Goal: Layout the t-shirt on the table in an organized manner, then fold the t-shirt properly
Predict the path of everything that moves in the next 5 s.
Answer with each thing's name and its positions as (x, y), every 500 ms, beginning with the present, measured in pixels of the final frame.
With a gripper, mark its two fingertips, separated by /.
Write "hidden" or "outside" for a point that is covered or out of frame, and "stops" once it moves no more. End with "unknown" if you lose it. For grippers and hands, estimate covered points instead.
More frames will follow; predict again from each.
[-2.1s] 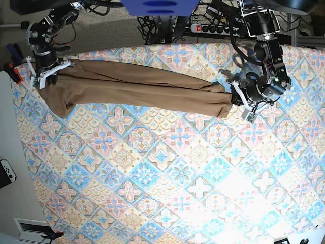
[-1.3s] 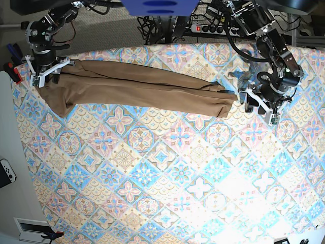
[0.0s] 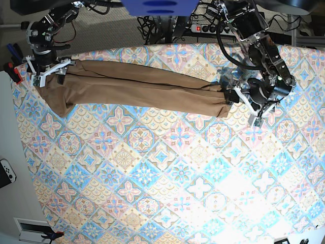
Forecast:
brown t-shirt: (129, 87) (128, 87) (127, 87) (128, 88) (141, 94) (146, 97) (144, 97) (139, 96) stops
robot's left gripper: (250, 111)/(230, 106) (232, 108)/(213, 103) (216, 107)/(197, 101) (203, 102)/(202, 101) (232, 113)/(230, 113) (252, 123)/(250, 123) (219, 126)/(216, 125) (183, 120)/(181, 118) (167, 114)/(165, 112) (169, 128)/(155, 115) (202, 118)/(202, 118)
robot's right gripper: (60, 75)/(46, 72) (60, 75)/(46, 72) (60, 75)/(46, 72) (60, 76)/(45, 73) (59, 76)/(45, 73) (66, 81)/(50, 79) stops

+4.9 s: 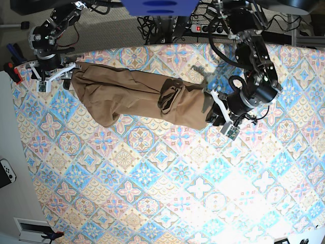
brown t-shirt: (139, 97) (139, 97) (138, 97) (138, 97) (139, 97) (139, 97) (139, 97) (140, 97) (143, 97) (136, 93) (127, 99)
robot's left gripper: (207, 126)/(202, 123) (204, 109)/(203, 109) (175, 116)/(175, 116) (165, 109)/(165, 109) (202, 120)/(202, 119) (208, 116)/(208, 115) (208, 116)/(208, 116) (208, 116)/(208, 116) (209, 116)/(208, 116) (216, 113)/(215, 113) (220, 111)/(219, 111)
robot's right gripper: (66, 81)/(50, 79) (65, 81)/(50, 78) (65, 81)/(50, 78) (61, 76)/(46, 73) (69, 87)/(56, 83) (79, 91)/(67, 86) (78, 83)/(68, 78) (101, 87)/(90, 85) (102, 80)/(101, 80) (91, 77)/(90, 77) (76, 98)/(75, 98)

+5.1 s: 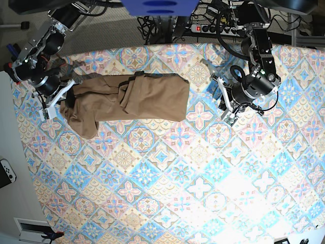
brown t-shirt: (126, 100) (136, 101) (157, 101) (178, 98) (181, 98) (179, 97) (178, 96) (177, 95) (176, 94) (177, 94) (179, 94)
robot's left gripper: (219, 111)/(219, 110) (219, 107)/(219, 107) (222, 105)/(222, 104) (221, 103)/(221, 103) (220, 91)/(220, 91) (222, 93)/(221, 93) (239, 105)/(239, 105) (212, 108)/(212, 108) (173, 112)/(173, 112) (197, 106)/(196, 106) (214, 95)/(213, 95)
robot's right gripper: (73, 98)/(72, 98) (104, 104)/(104, 104) (139, 104)/(138, 105) (170, 102)/(169, 102) (176, 89)/(175, 89) (194, 69)/(186, 78) (203, 77)/(196, 87) (195, 124)/(195, 124) (159, 104)/(159, 104) (155, 105)/(155, 105) (153, 106)/(153, 106)

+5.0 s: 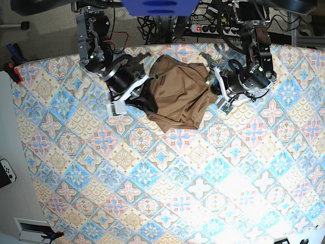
brown t-shirt: (179, 94) (179, 94) (181, 94) (188, 94) (188, 92) (184, 92) (181, 93) (179, 94) (179, 94) (175, 99) (165, 108)
robot's left gripper: (214, 95)/(213, 95) (229, 95)/(228, 95) (229, 95)/(228, 95) (228, 95)/(228, 95) (228, 95)/(228, 95) (205, 98)/(205, 97) (196, 100)/(196, 100) (204, 108)/(203, 108) (215, 85)/(215, 85) (197, 77)/(197, 76) (202, 108)/(202, 108)
robot's right gripper: (153, 106)/(153, 106) (141, 109)/(141, 109) (149, 97)/(149, 97) (184, 93)/(184, 93) (179, 81)/(179, 81) (183, 84)/(183, 84) (181, 83)/(180, 83) (175, 86)/(174, 86) (143, 104)/(143, 104) (131, 111)/(131, 111) (117, 114)/(117, 114)

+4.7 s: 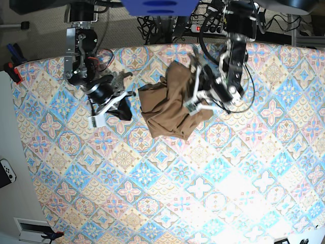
brown t-shirt: (173, 103) (160, 112) (153, 118) stops
robot's left gripper: (202, 92)/(202, 92) (188, 125)/(188, 125) (164, 144)/(163, 144) (194, 140)/(194, 140) (203, 99)/(203, 99) (201, 62)/(201, 61) (212, 37)/(212, 37) (210, 23)/(210, 23) (209, 17)/(209, 17) (218, 15)/(218, 15) (226, 26)/(226, 26)
robot's right gripper: (128, 112)/(128, 112) (110, 104)/(110, 104) (102, 107)/(102, 107) (78, 110)/(78, 110) (65, 76)/(65, 76) (59, 58)/(59, 58) (72, 36)/(72, 36) (83, 13)/(83, 12) (98, 8)/(98, 8) (111, 8)/(111, 8) outside

